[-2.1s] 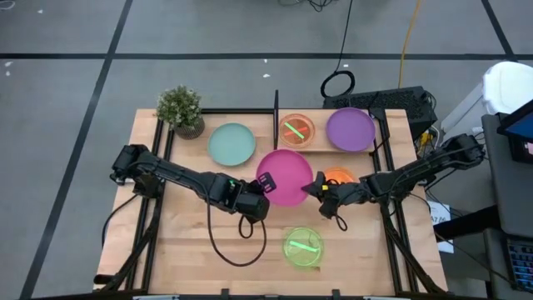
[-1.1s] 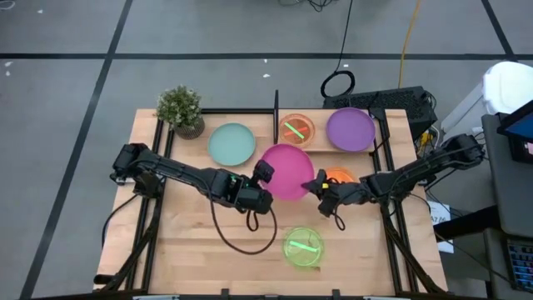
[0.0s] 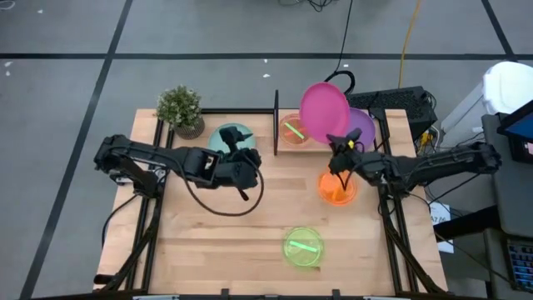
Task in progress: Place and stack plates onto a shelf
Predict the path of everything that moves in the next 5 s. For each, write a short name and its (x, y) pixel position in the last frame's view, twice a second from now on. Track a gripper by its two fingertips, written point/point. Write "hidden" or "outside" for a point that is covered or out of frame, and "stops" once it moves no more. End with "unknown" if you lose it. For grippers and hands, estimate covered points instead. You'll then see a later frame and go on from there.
pink plate: (325, 112) (339, 103) (344, 110) (348, 117) (352, 123) (350, 127) stops
robot's left gripper: (252, 133)/(260, 155) (241, 137)/(249, 156) (236, 139)/(243, 157) (238, 141)/(246, 159) (238, 141)/(246, 159) (238, 140)/(246, 158) (241, 143)/(249, 161) (241, 145)/(249, 163) (240, 150)/(247, 168) (251, 162)/(256, 182) (258, 175)/(261, 196)
robot's right gripper: (326, 136)/(326, 136) (335, 125)/(335, 124) (337, 134)/(338, 133) (342, 137)/(343, 136) (345, 139)/(346, 138) (341, 144)/(341, 142) (337, 143)/(340, 136) (332, 145)/(335, 138) (324, 152)/(327, 145) (322, 157)/(324, 149) (320, 165)/(321, 157)

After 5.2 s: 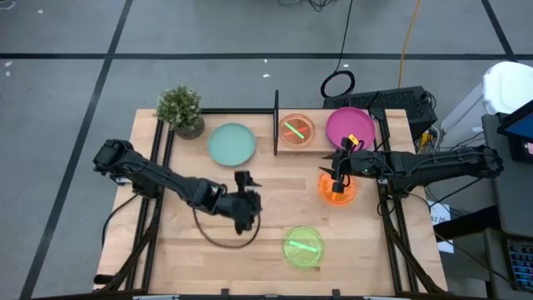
robot's left gripper: (262, 185)/(262, 207) (281, 227)/(272, 244) (282, 248)/(274, 255) (284, 246)/(277, 251) (287, 245)/(282, 248) (286, 244)/(283, 245) (286, 240)/(283, 241) (289, 241)/(286, 242) (292, 242)/(288, 243) stops
robot's right gripper: (319, 167)/(321, 158) (319, 173)/(320, 165) (318, 180)/(319, 172) stops

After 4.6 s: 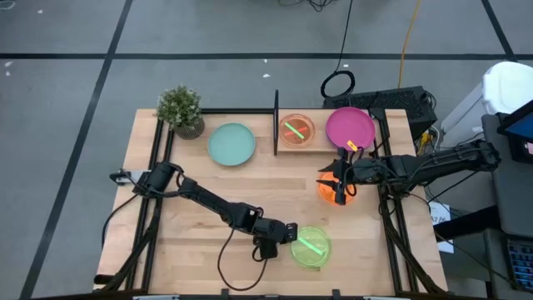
translucent green plate: (311, 247) (307, 245) (308, 244) (308, 243) (308, 243) (310, 239) (313, 220) (316, 185) (318, 150) (314, 131) (308, 122)
robot's left gripper: (291, 241)/(288, 242) (295, 242)/(291, 243) (295, 240)/(291, 240) (289, 240)/(285, 241) (289, 243)/(285, 243) (289, 242)/(289, 242) (293, 232)/(293, 232) (298, 209)/(298, 209) (304, 167)/(304, 167) (304, 144)/(304, 144) (301, 141)/(301, 141)
robot's right gripper: (317, 180)/(318, 172) (317, 180)/(318, 172) (317, 180)/(318, 172) (317, 180)/(318, 172) (317, 180)/(318, 172) (317, 180)/(317, 172) (317, 178)/(318, 169) (322, 180)/(323, 171) (325, 181)/(325, 171) (325, 169)/(328, 159) (325, 168)/(328, 158)

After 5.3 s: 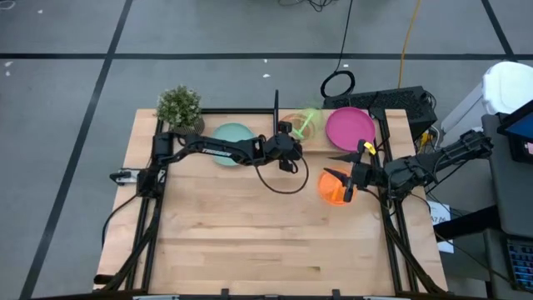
translucent green plate: (306, 122) (305, 121) (304, 120) (303, 118) (304, 120) (302, 124) (299, 128) (297, 131) (295, 133) (291, 135) (289, 136)
robot's left gripper: (299, 141)/(299, 141) (296, 137)/(296, 137) (297, 138)/(297, 139) (297, 141)/(297, 142) (295, 143)/(295, 144) (294, 147)/(294, 148) (295, 151)/(295, 152) (296, 147)/(296, 148) (295, 148)/(295, 149) (294, 145)/(295, 151) (293, 151)/(294, 159)

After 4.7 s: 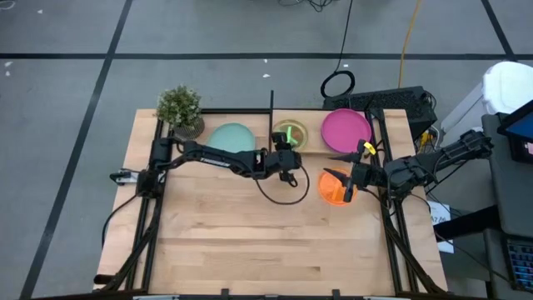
robot's left gripper: (295, 145)/(296, 152) (291, 157)/(292, 163) (291, 164)/(291, 167) (277, 171)/(278, 175) (266, 168)/(267, 171) (263, 155)/(264, 158) (268, 157)/(269, 160) (267, 162)/(268, 165) (253, 160)/(254, 163) (237, 167)/(239, 172) (231, 167)/(235, 179)
robot's right gripper: (325, 168)/(328, 159) (325, 168)/(328, 159) (325, 168)/(328, 159) (315, 166)/(317, 161) (296, 166)/(296, 166) (290, 161)/(290, 161) (293, 152)/(293, 152) (296, 145)/(296, 145) (297, 152)/(297, 152) (307, 171)/(307, 171) (317, 178)/(317, 178)

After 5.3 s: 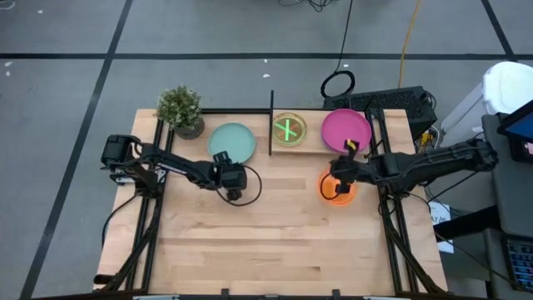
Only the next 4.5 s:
teal plate: (232, 144) (232, 144) (232, 144) (230, 143) (233, 139) (244, 127) (266, 127) (285, 132) (295, 141) (296, 142)
robot's left gripper: (235, 167)/(239, 179) (234, 169)/(237, 181) (231, 160)/(233, 171) (229, 165)/(229, 167) (236, 163)/(236, 164) (241, 153)/(242, 154) (257, 148)/(257, 149) (277, 159)/(277, 160) (285, 164)/(285, 165) (284, 165)/(284, 166)
robot's right gripper: (330, 162)/(330, 162) (326, 169)/(326, 169) (324, 170)/(324, 170) (324, 170)/(324, 170) (322, 170)/(322, 170) (319, 174)/(319, 174) (311, 167)/(311, 167) (299, 176)/(299, 174) stops

